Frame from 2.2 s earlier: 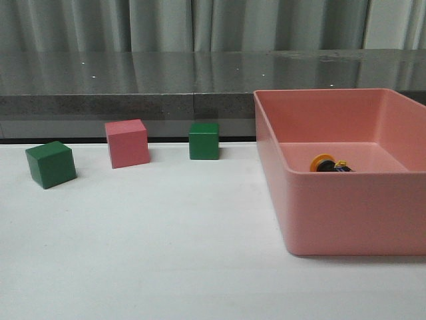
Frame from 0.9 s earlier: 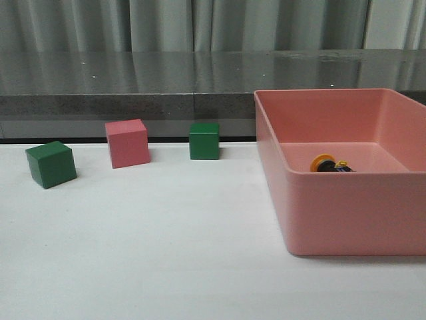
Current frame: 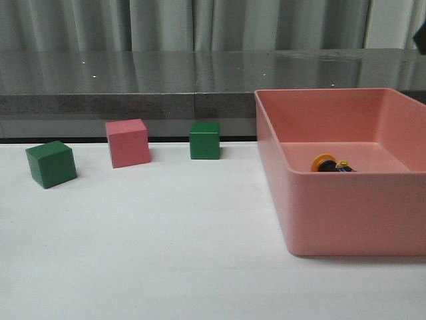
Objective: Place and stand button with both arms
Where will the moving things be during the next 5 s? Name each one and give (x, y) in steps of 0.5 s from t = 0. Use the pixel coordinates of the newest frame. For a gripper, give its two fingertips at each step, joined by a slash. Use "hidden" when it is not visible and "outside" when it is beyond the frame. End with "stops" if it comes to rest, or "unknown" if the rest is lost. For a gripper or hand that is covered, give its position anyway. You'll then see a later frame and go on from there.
yellow-capped push button: (335, 169) (335, 169) (334, 170) (333, 171) (318, 164) (243, 127) (168, 89) (153, 160) (149, 195) stops
robot's right gripper: outside (388, 44)/(416, 46) (364, 118)/(390, 115) (360, 153)/(385, 151) (364, 167)/(380, 165) (338, 28)/(353, 28) (201, 71)/(209, 62) (172, 162)/(176, 148) (173, 177)/(177, 162) (171, 180)/(179, 151) (191, 21)/(204, 10)

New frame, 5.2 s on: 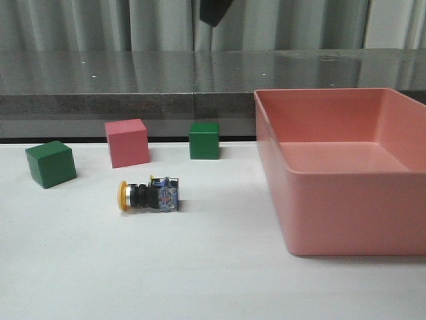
robot's left gripper: outside outside outside outside outside outside outside outside/(2, 75) (40, 113)/(74, 133) (90, 126)/(111, 147) (106, 120)/(117, 135)

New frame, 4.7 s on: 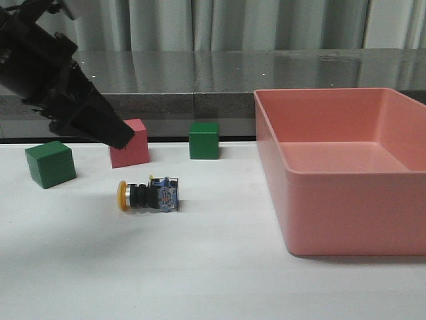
yellow-capped push button: (149, 195) (149, 195) (150, 197) (151, 199) (152, 201) (133, 166) (111, 133) (103, 156) (106, 173) (107, 185) (108, 188)
robot's left gripper: (115, 121)/(128, 139) (108, 129)/(118, 144) (136, 153)/(139, 175) (143, 185)/(144, 210) (147, 201)/(147, 212) (124, 156)/(122, 168) (96, 119)/(87, 132) (102, 141)/(86, 155) (107, 153)/(91, 167) (108, 167)/(93, 181) (117, 168)/(89, 196)

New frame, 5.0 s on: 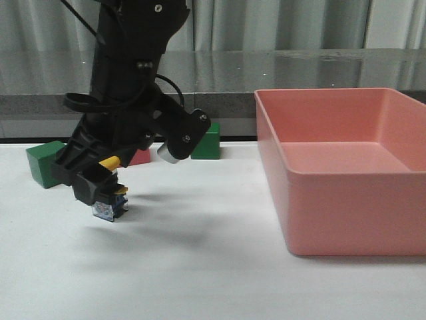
robot's left gripper: (117, 168)/(89, 196) (107, 129)/(74, 162) (82, 41)/(81, 49) outside outside stops

